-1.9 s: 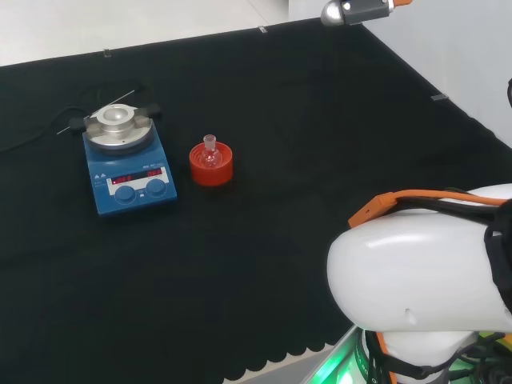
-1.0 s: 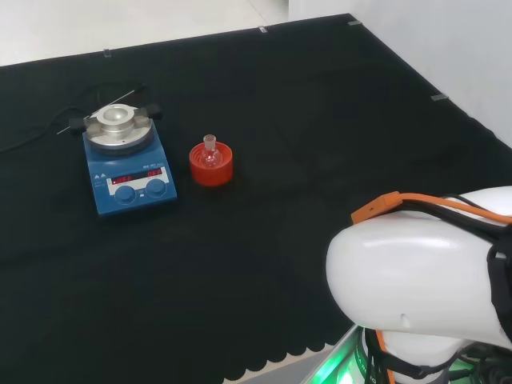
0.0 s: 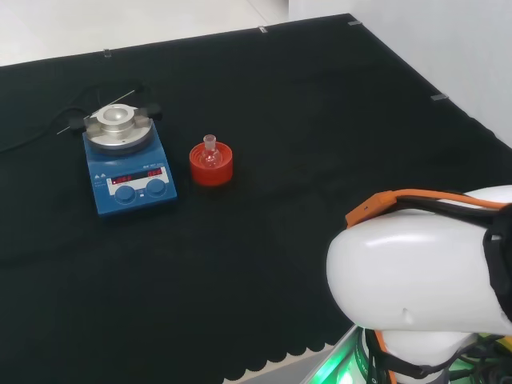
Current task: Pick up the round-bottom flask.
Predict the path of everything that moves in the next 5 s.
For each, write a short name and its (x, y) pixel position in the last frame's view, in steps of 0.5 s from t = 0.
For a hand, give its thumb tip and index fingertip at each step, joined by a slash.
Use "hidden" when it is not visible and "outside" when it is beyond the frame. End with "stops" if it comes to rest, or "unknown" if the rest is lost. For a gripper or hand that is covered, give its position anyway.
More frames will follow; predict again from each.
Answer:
five-fingered robot hand: outside outside outside (282, 7)/(286, 0) (278, 10)/(281, 0) (257, 20)/(260, 0) (238, 32)/(240, 2) (230, 44)/(231, 13) (222, 56)/(222, 25) (214, 67)/(212, 37) (202, 77)/(204, 51)

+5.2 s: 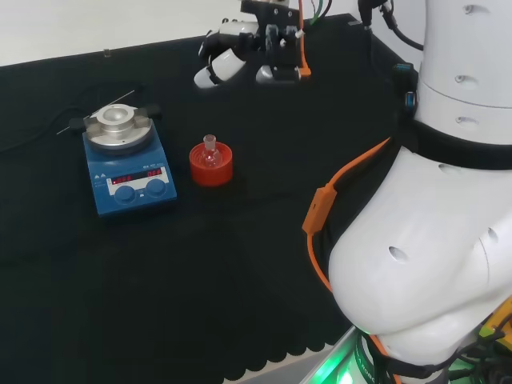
five-fingered robot hand: (198, 82)/(201, 56) (194, 91)/(198, 70) (192, 101)/(196, 81) (190, 110)/(197, 89) (189, 114)/(198, 89) (186, 114)/(194, 80) (188, 113)/(194, 79) (195, 121)/(200, 86) (196, 130)/(200, 95) (195, 139)/(198, 104) (196, 147)/(197, 112)

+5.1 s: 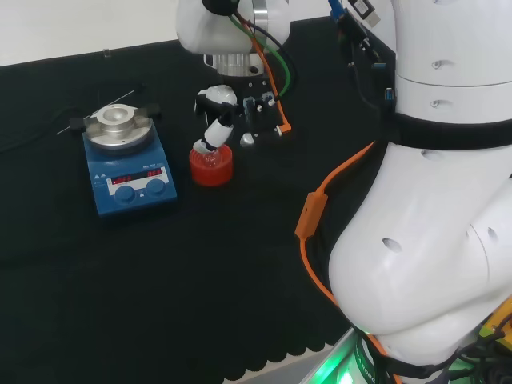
round-bottom glass flask: (210, 154) (210, 154) (210, 154) (210, 154) (210, 154) (210, 154) (211, 154) (211, 154) (212, 150) (211, 146) (209, 142)
five-fingered robot hand: (196, 148)/(197, 113) (193, 153)/(197, 120) (197, 157)/(199, 125) (201, 161)/(202, 130) (201, 162)/(202, 134) (204, 162)/(202, 139) (206, 160)/(203, 141) (206, 158)/(204, 142) (205, 150)/(203, 137) (204, 146)/(202, 134) (202, 142)/(200, 130)

